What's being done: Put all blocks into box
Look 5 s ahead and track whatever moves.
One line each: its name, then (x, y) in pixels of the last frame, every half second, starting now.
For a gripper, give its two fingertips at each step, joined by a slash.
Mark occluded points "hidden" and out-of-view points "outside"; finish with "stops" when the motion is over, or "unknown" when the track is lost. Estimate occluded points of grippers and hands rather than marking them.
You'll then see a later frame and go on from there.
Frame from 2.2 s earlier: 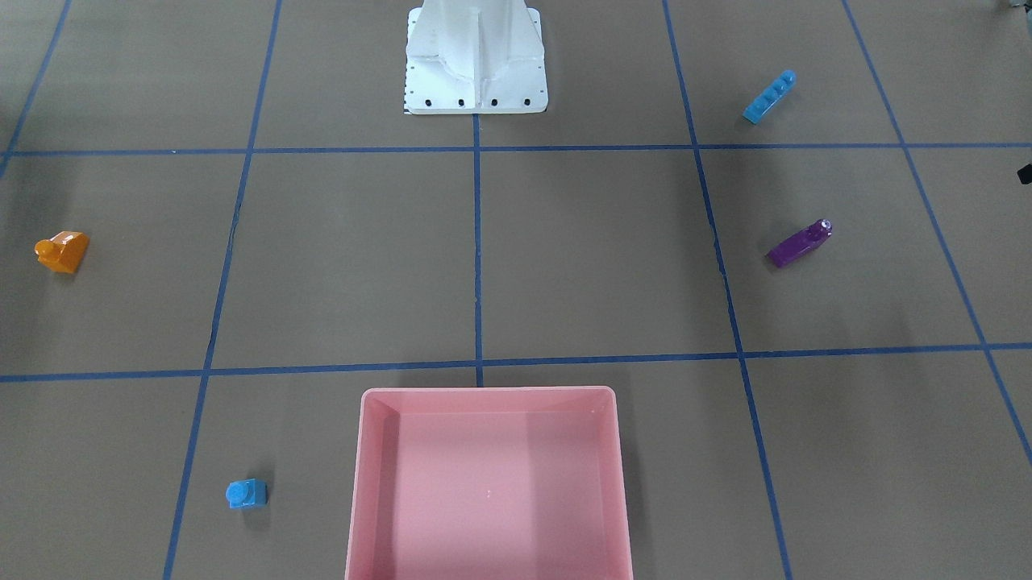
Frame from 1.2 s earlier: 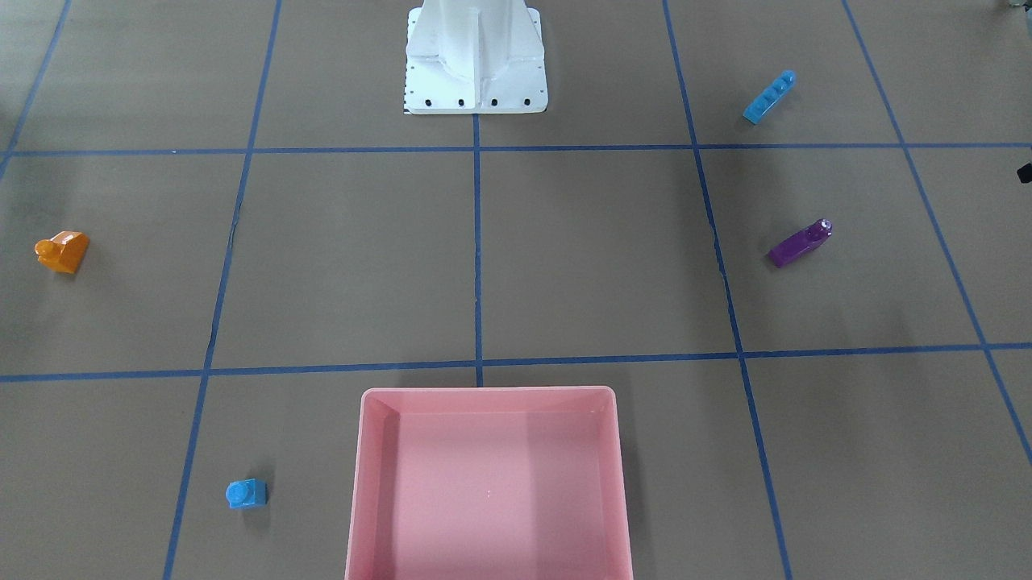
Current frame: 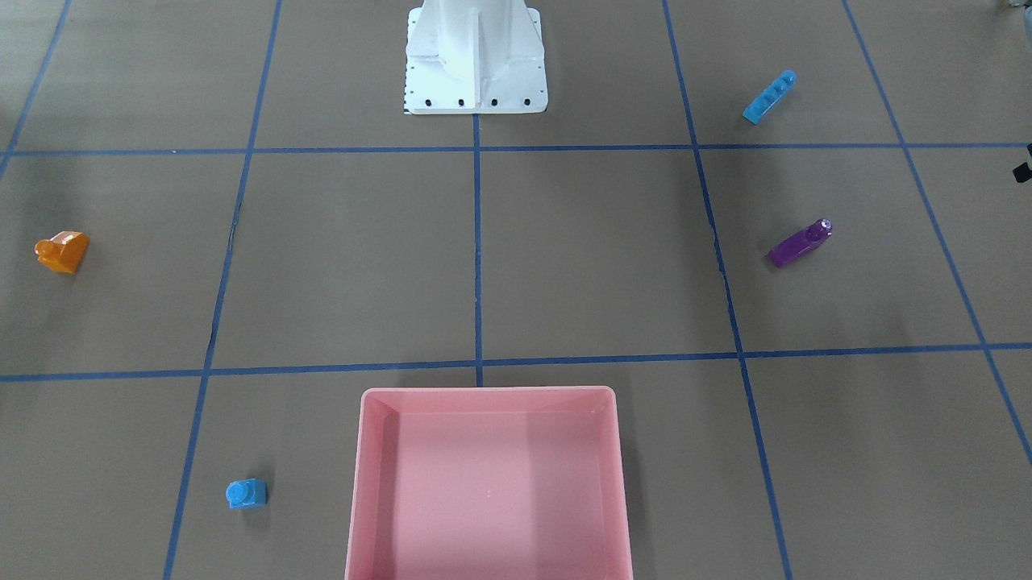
orange block: (61, 251) (61, 251) (61, 251) (69, 257) (96, 276) (156, 313) (273, 381) (384, 441) (423, 448) (457, 454) (467, 455)
purple sloped block: (800, 243) (800, 243) (800, 243) (800, 243) (800, 243) (800, 243) (800, 243) (800, 243) (797, 241) (794, 239) (724, 272)
robot's left gripper: outside/(1018, 178) outside/(1014, 181) outside/(995, 184) (983, 212)/(928, 199) (894, 237)/(841, 213) (857, 246)/(812, 212) (831, 246)/(793, 209) (812, 254)/(777, 216) (802, 254)/(778, 229) (795, 251)/(782, 237) (762, 267)/(746, 253)
robot's right gripper: outside (44, 265)/outside (82, 255)/(26, 254) (84, 253)/(35, 252) (85, 259)/(64, 259) (164, 313)/(141, 313) (287, 384)/(262, 380) (405, 437)/(379, 430) (452, 442)/(427, 434) (468, 448)/(435, 438) (475, 450)/(407, 430)

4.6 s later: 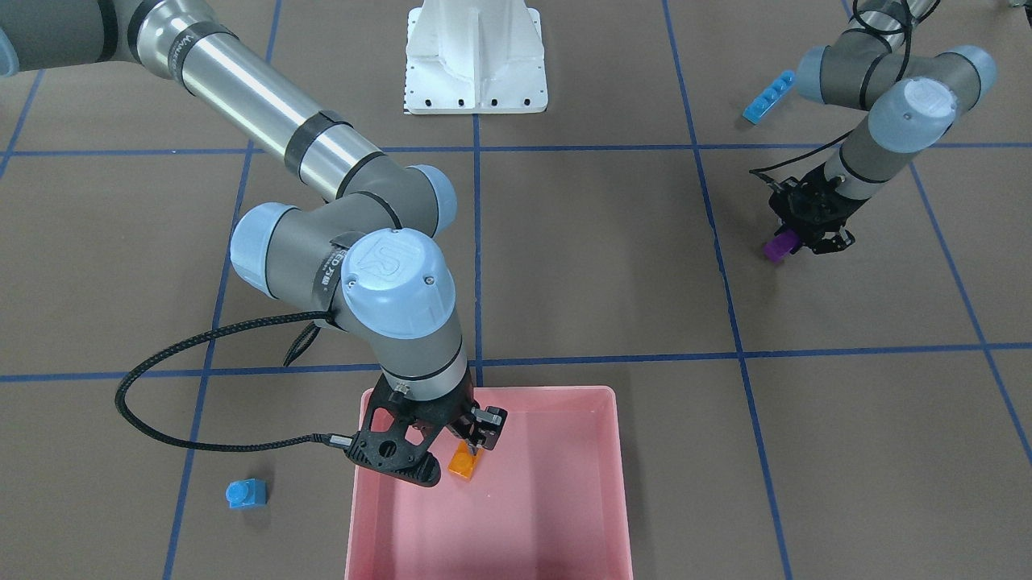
purple sloped block: (793, 238) (697, 285) (601, 332) (557, 392) (557, 464) (556, 489) stops
small blue block: (245, 493) (245, 493) (245, 493) (245, 493) (245, 493) (245, 493) (245, 493) (246, 493) (248, 496) (250, 528) (343, 504)
robot's left gripper: (793, 252)/(780, 237) (733, 276)/(715, 262) (612, 319)/(588, 308) (554, 410)/(527, 402) (565, 475)/(534, 469) (588, 467)/(511, 451) (633, 398)/(559, 381) (715, 300)/(648, 277) (795, 216)/(735, 192) (808, 172)/(758, 148) (813, 142)/(769, 117)
robot's right gripper: (473, 448)/(435, 436) (446, 449)/(378, 428) (284, 438)/(220, 421) (211, 483)/(146, 463) (224, 521)/(161, 501) (259, 498)/(196, 487) (269, 490)/(203, 485) (275, 489)/(218, 486) (270, 491)/(239, 490) (275, 520)/(247, 517) (383, 502)/(355, 496)

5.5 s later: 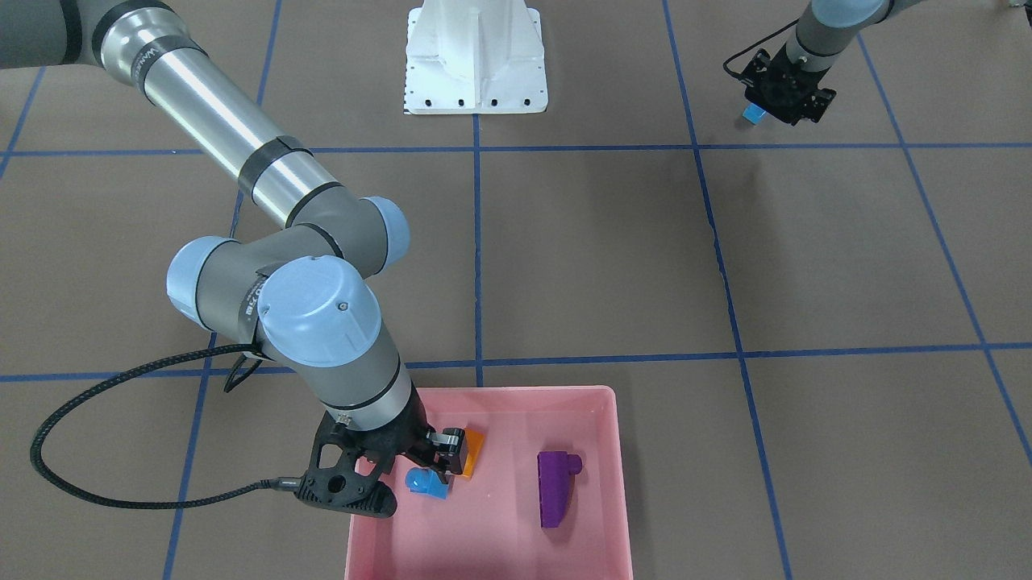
small blue block: (427, 482) (418, 476) (410, 470) stops
long blue block: (769, 95) (769, 95) (769, 95) (764, 90) (739, 123) (707, 170) (630, 272) (574, 371) (556, 453) (542, 495) (530, 505)
robot's left gripper: (792, 123)/(751, 98) (779, 111)/(741, 87) (784, 113)/(748, 89) (772, 103)/(758, 94) (755, 112)/(740, 103) (710, 180)/(690, 172) (636, 277)/(611, 272) (550, 395)/(522, 395) (552, 479)/(524, 480) (558, 495)/(528, 496) (581, 490)/(503, 493)
robot's right gripper: (443, 477)/(395, 469) (392, 464)/(323, 452) (202, 429)/(145, 417) (53, 340)/(6, 333) outside outside outside outside outside outside outside

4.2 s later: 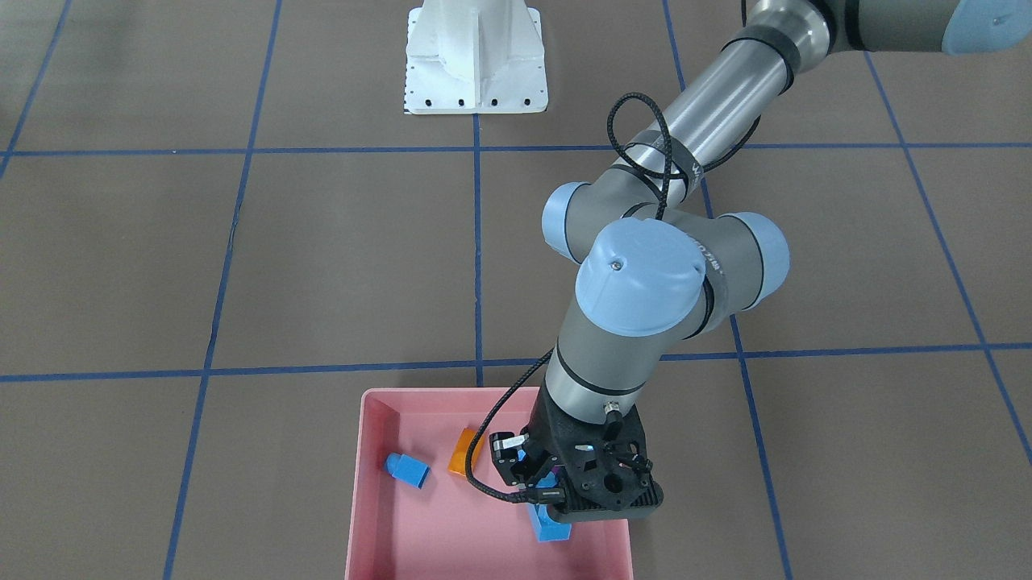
long blue block: (548, 490) (536, 500) (525, 509) stops
green block: hidden hidden hidden hidden hidden (14, 333) (148, 381) (282, 430) (408, 473) (447, 469) (447, 473)
robot's left gripper: (556, 491)/(528, 493) (567, 494)/(519, 497) (582, 491)/(503, 494) (581, 480)/(500, 480) (689, 420)/(610, 408) (920, 377)/(842, 353) outside/(965, 325) outside/(1020, 295) outside/(1027, 248) outside/(1018, 202) outside/(1022, 192)
robot's right gripper: outside outside outside outside outside (31, 344)/(6, 345) (262, 404)/(235, 402) (388, 463)/(361, 460) (428, 468)/(402, 465) (409, 465)/(351, 458) (175, 399)/(106, 392)

